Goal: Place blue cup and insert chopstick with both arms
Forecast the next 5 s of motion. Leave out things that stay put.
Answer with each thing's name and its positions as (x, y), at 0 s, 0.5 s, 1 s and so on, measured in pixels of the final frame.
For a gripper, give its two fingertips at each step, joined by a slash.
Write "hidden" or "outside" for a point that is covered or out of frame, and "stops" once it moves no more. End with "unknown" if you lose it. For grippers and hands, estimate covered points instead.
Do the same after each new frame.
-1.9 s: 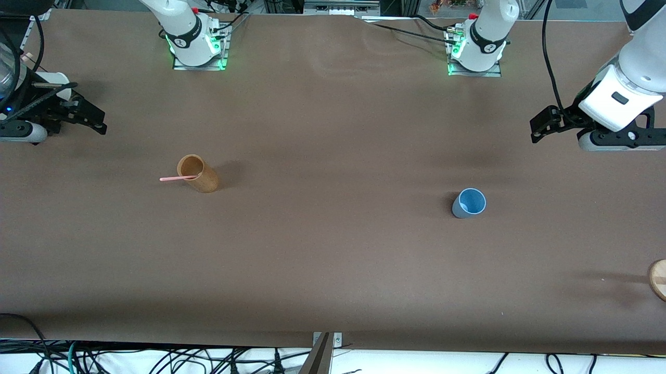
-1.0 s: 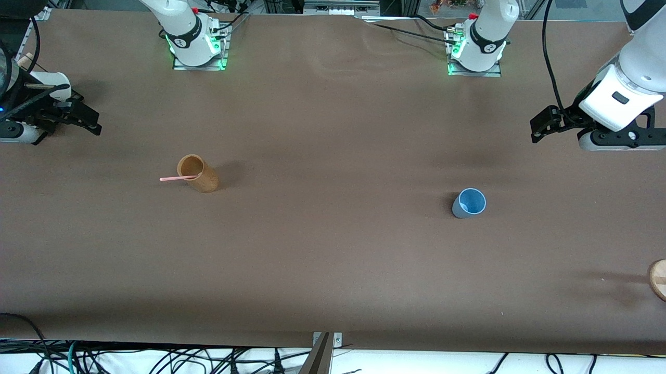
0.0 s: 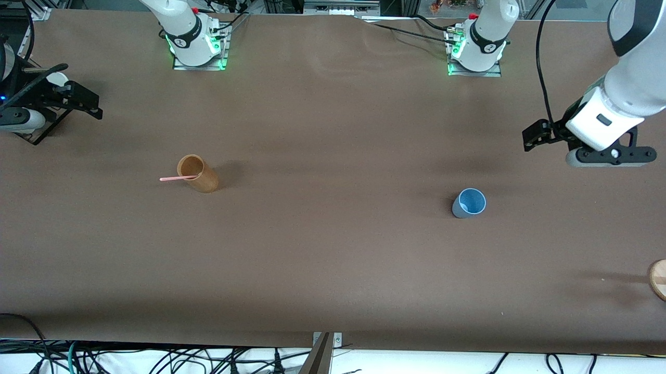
blue cup: (469, 204) (469, 204) (469, 204) (469, 204) (469, 204) (468, 203) (449, 200) (390, 180) (349, 167) (338, 165) (335, 164)
robot's left gripper: (526, 148)/(566, 147) (508, 187)/(544, 189) (486, 201)/(517, 204) (472, 201)/(500, 204) (471, 202)/(488, 204) (476, 203)/(477, 203) (464, 203)/(466, 204) (399, 181)/(400, 181) (356, 163)/(358, 163) (343, 163)/(345, 163) (338, 165)/(351, 162)
robot's right gripper: (57, 118)/(99, 116) (62, 111)/(104, 106) (62, 113)/(103, 107) (62, 114)/(103, 109) (62, 118)/(104, 113) (69, 130)/(109, 125) (80, 146)/(119, 141) (94, 167)/(130, 163) (119, 190)/(153, 186) (143, 194)/(173, 190) (155, 185)/(179, 182)

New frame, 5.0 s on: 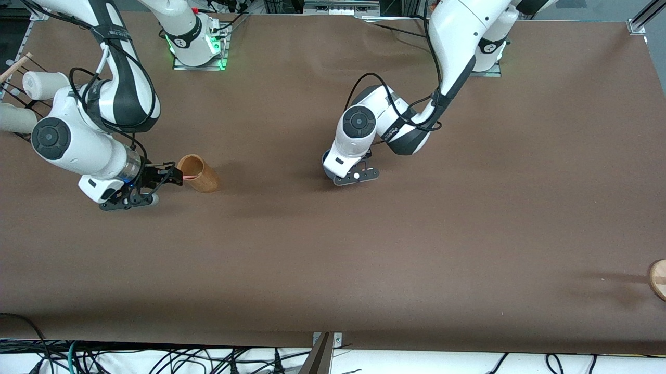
pink chopstick: (182, 178) (182, 178) (182, 177) (179, 176) (175, 172) (176, 161) (212, 160) (273, 164) (319, 162) (329, 166) (332, 169)
robot's left gripper: (338, 165)/(351, 162) (335, 159)/(364, 153) (374, 149)/(409, 147) (443, 140)/(483, 140) (519, 138)/(561, 138) (541, 137)/(582, 136) (542, 127)/(583, 127) (540, 125)/(582, 125) stops
robot's right gripper: (155, 185)/(179, 182) (160, 181)/(177, 179) (165, 181)/(173, 180) (167, 182)/(171, 182) (157, 180)/(160, 180) (148, 165)/(152, 165) (188, 167)/(193, 167) (261, 171)/(265, 171) (298, 164)/(301, 165) (313, 158)/(317, 159) (314, 161)/(319, 162)

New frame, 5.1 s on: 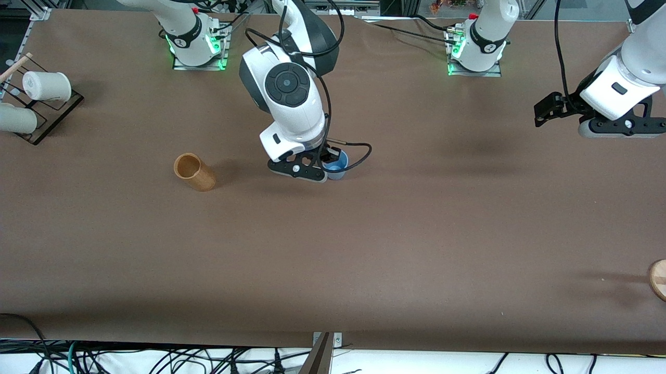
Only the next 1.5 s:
robot's right gripper: (314, 161)/(319, 163) (302, 161)/(327, 167) (226, 154)/(262, 162) (105, 142)/(145, 144)

